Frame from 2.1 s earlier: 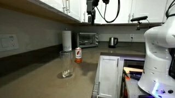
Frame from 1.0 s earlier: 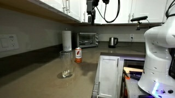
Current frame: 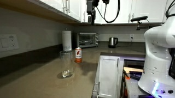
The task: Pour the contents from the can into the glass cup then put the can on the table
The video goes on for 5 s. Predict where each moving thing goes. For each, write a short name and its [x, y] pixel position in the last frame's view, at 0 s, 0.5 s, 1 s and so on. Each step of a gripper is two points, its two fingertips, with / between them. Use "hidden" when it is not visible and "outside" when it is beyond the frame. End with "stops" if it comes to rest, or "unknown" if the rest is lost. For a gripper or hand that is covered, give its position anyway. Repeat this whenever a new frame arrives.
gripper: [93, 25]/[90, 23] [95, 27]/[90, 24] [96, 29]/[89, 24] [93, 34]/[86, 29] [91, 35]/[83, 30] [90, 38]/[83, 32] [90, 38]/[83, 33] [86, 41]/[79, 35] [83, 45]/[76, 41] [83, 48]/[75, 44] [83, 48]/[75, 45]

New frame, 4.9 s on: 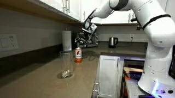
gripper: [83, 48]/[75, 44] [83, 48]/[76, 45] [84, 47]/[77, 44] [81, 48]/[74, 45] [82, 50]/[74, 48] [82, 50]/[74, 49] [82, 51]/[74, 49] [83, 52]/[75, 50] [83, 52]/[75, 51] [83, 52]/[74, 50] [82, 51]/[74, 50]

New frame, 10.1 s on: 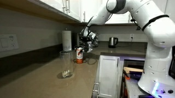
orange and white can: [80, 56] [79, 56] [78, 54] [79, 54] [79, 55] [78, 54] [78, 49] [79, 47] [79, 47] [77, 47] [75, 46]
gripper: [80, 52]/[75, 51] [79, 53]/[74, 52] [79, 52]/[74, 51] [79, 52]/[74, 50] [79, 52]/[74, 51] [79, 51]/[73, 50] [80, 45]/[73, 43] [80, 42]/[74, 41] [80, 43]/[74, 41] [78, 44]/[72, 42] [76, 43]/[69, 41]

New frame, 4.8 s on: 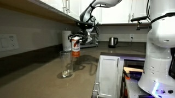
gripper: [77, 43]/[70, 42] [74, 42]/[68, 40] [74, 41]/[68, 40] [74, 41]/[68, 40] [74, 42]/[68, 41] [72, 45]/[66, 44] [71, 46]/[64, 45] [74, 48]/[67, 48] [75, 48]/[68, 47] stops

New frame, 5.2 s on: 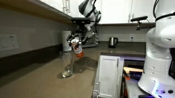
orange and white can: [77, 48] [77, 45] [77, 43] [74, 42] [73, 44] [72, 45] [72, 45] [73, 45] stops
gripper: [76, 48]/[70, 47] [76, 46]/[70, 45] [75, 44]/[69, 43] [73, 43]/[67, 42] [71, 46]/[65, 46] [70, 48]/[64, 49] [71, 49]/[64, 49] [72, 49]/[66, 50] [72, 50]/[66, 50] stops

